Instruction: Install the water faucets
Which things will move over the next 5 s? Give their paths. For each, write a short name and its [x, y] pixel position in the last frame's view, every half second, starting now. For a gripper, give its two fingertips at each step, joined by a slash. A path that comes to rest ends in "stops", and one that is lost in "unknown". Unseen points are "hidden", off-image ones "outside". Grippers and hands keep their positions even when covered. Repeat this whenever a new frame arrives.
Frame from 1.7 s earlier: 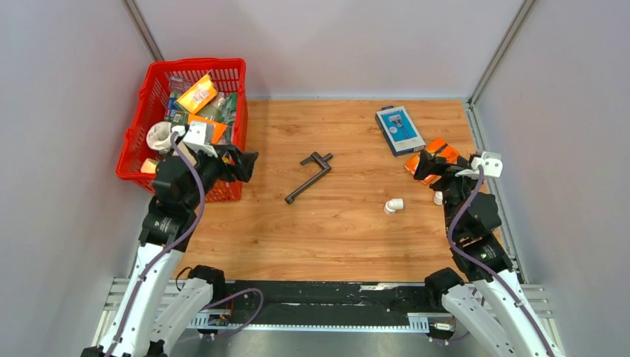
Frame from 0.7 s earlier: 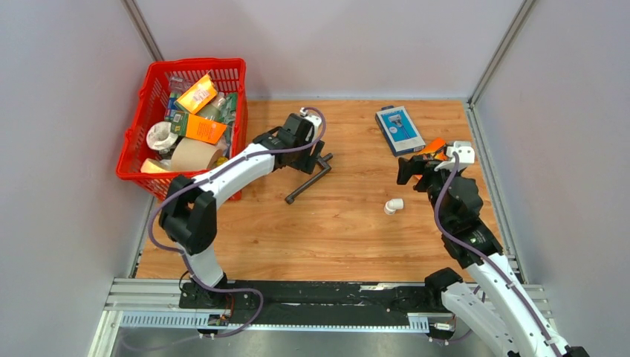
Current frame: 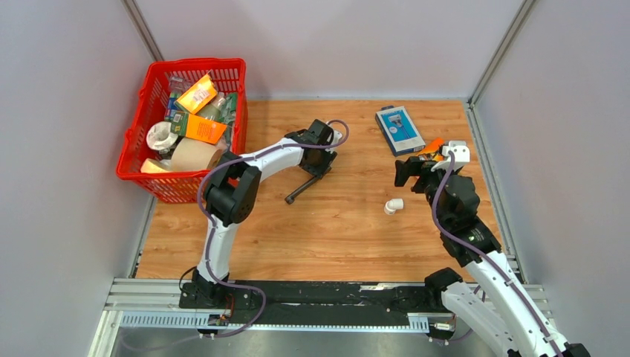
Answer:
dark metal faucet: [311, 176] [308, 183] [310, 184] [317, 181] [320, 182] [321, 183] [321, 182] [314, 191] [298, 193] [287, 199] [288, 202]
robot's left gripper: [313, 172]/[322, 178] [322, 177]/[322, 177] [316, 180]/[316, 180] [331, 183]/[331, 183] [336, 186]/[336, 186] [330, 174]/[341, 188] [334, 174]/[343, 185] [337, 189]/[338, 191] [313, 189]/[316, 191] [301, 193]/[304, 195] [302, 197]/[304, 199]
robot's right gripper: [397, 161]/[429, 162] [396, 162]/[427, 162] [377, 158]/[404, 159] [346, 156]/[363, 159] [336, 159]/[342, 160] [335, 162]/[338, 162] [334, 164]/[337, 164] [331, 169]/[336, 169] [350, 165]/[378, 155] [373, 203]/[396, 185] [384, 216]/[404, 197]

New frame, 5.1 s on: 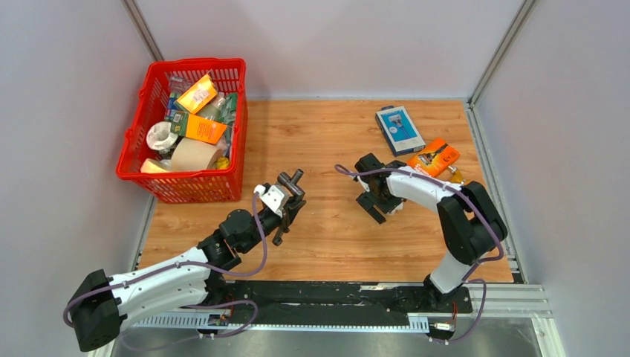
dark metal faucet: [288, 203] [288, 203] [288, 205] [281, 202] [275, 199] [278, 200] [282, 202] [286, 206] [294, 205] [301, 204] [303, 207]
white plastic elbow fitting: [394, 206] hidden hidden hidden [349, 208] [349, 208] [349, 208] [349, 206] [340, 190] [334, 179] [338, 190]
robot's left gripper: [302, 197]/[304, 199] [302, 198]/[305, 200] [303, 199]/[305, 201] [291, 192]/[293, 194] [289, 191]/[291, 193] [293, 193]/[295, 195] [296, 195]/[298, 197] [301, 200]/[303, 202] [310, 205]/[312, 208] [319, 209]/[320, 212] [316, 214]/[317, 217]
robot's right gripper: [385, 219]/[403, 201] [378, 211]/[386, 206] [356, 221]/[365, 213] [343, 219]/[361, 203] [341, 202]/[363, 195] [344, 207]/[355, 204] [341, 210]/[355, 206] [342, 209]/[351, 205] [339, 176]/[346, 168] [334, 183]/[335, 169] [340, 197]/[339, 183]

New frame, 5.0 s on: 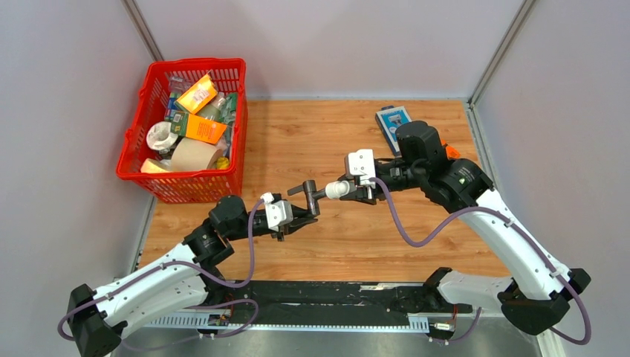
dark metal faucet: [303, 207] [305, 208] [306, 209] [307, 209] [305, 202] [303, 196] [300, 195] [294, 195] [296, 201] stops
white plastic elbow fitting: [338, 189] [338, 193] [338, 194] [336, 194] [333, 185] [330, 176] [329, 172] [331, 176] [339, 180] [352, 180] [365, 196]
robot's left gripper: [316, 214]/[317, 217] [318, 216]/[318, 220] [320, 217]/[320, 220] [320, 219]/[321, 223] [320, 208]/[322, 211] [319, 192]/[321, 195] [316, 190]/[318, 192] [312, 196]/[314, 199] [311, 205]/[312, 209] stops
robot's right gripper: [340, 197]/[339, 183] [341, 202]/[339, 189] [340, 200]/[338, 186] [338, 203]/[336, 190] [332, 193]/[333, 182] [326, 176]/[331, 170] [326, 172]/[333, 171] [330, 178]/[335, 172] [341, 186]/[342, 173] [352, 179]/[359, 172] [362, 203]/[370, 200]

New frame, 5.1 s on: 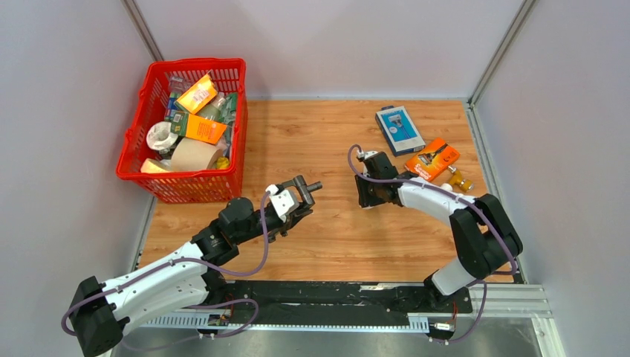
dark metal faucet: [295, 202] [297, 201] [301, 195] [305, 191] [309, 186] [312, 185] [318, 183] [323, 183] [319, 191] [314, 195] [314, 193]
robot's left gripper: [310, 206]/[312, 209] [310, 206]/[312, 209] [317, 198]/[318, 201] [324, 193]/[325, 197] [326, 190]/[327, 194] [325, 190]/[327, 194] [301, 168]/[312, 183] [291, 138]/[306, 168] [318, 163]/[317, 189] [324, 171]/[324, 192] [326, 178]/[327, 194]
robot's right gripper: [362, 202]/[370, 200] [351, 190]/[368, 184] [329, 169]/[340, 161] [325, 171]/[329, 167] [327, 170]/[328, 169] [332, 170]/[334, 169] [345, 159]/[347, 157] [340, 164]/[341, 161] [331, 176]/[330, 171] [326, 177]/[325, 173] [325, 176]/[325, 172]

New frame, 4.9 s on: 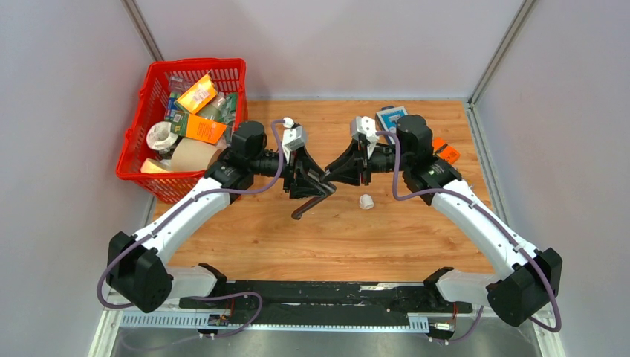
dark metal faucet: [314, 193] [312, 192] [284, 184] [276, 188] [271, 193] [271, 193] [275, 196] [282, 200] [286, 202] [287, 203] [286, 196]
white plastic elbow fitting: [366, 202] [366, 202] [366, 202] [366, 202] [366, 202] [368, 201] [352, 183] [334, 181] [327, 185] [328, 188] [328, 190]
robot's left gripper: [326, 176]/[326, 194] [325, 182]/[326, 190] [296, 172]/[302, 180] [287, 173]/[294, 180] [284, 179]/[290, 185] [284, 180]/[291, 186] [290, 183]/[296, 190] [298, 189]/[302, 198] [303, 197]/[305, 207] [306, 201]/[306, 211] [303, 190]/[305, 200]
robot's right gripper: [325, 176]/[325, 171] [324, 176]/[325, 170] [346, 155]/[369, 141] [356, 183]/[381, 179] [359, 200]/[376, 197] [364, 202]/[372, 201] [351, 187]/[358, 184] [331, 182]/[333, 173] [329, 193]/[327, 181] stops

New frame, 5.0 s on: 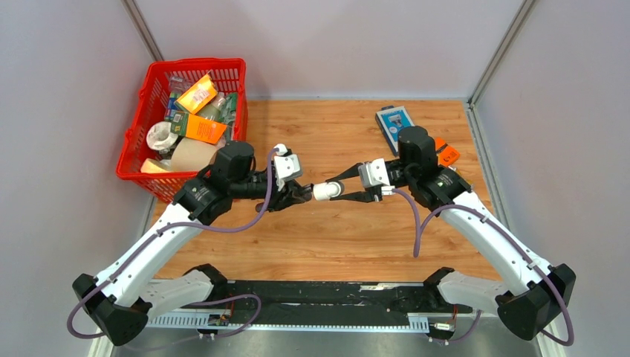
dark metal faucet: [285, 196] [286, 197] [285, 198] [282, 198] [280, 199] [279, 198] [277, 198] [276, 196] [275, 189] [273, 184] [271, 180]
white plastic elbow fitting: [328, 190] [328, 188] [328, 187] [327, 188] [326, 189] [324, 189] [323, 191] [320, 187] [317, 179] [315, 175] [312, 169]
robot's left gripper: [303, 190]/[305, 200] [308, 190]/[310, 201] [305, 194]/[307, 205] [304, 193]/[306, 204] [303, 194]/[305, 205] [302, 190]/[305, 201] [303, 195]/[305, 206] [301, 190]/[304, 201] [299, 180]/[303, 190] [297, 177]/[302, 188] [293, 168]/[299, 178]
robot's right gripper: [329, 196]/[326, 184] [330, 193]/[327, 181] [329, 193]/[326, 182] [328, 194]/[326, 182] [327, 196]/[324, 184] [326, 195]/[323, 183] [325, 199]/[322, 187] [323, 195]/[320, 184] [318, 184]/[318, 174] [315, 180]/[316, 173] [311, 171]/[314, 169]

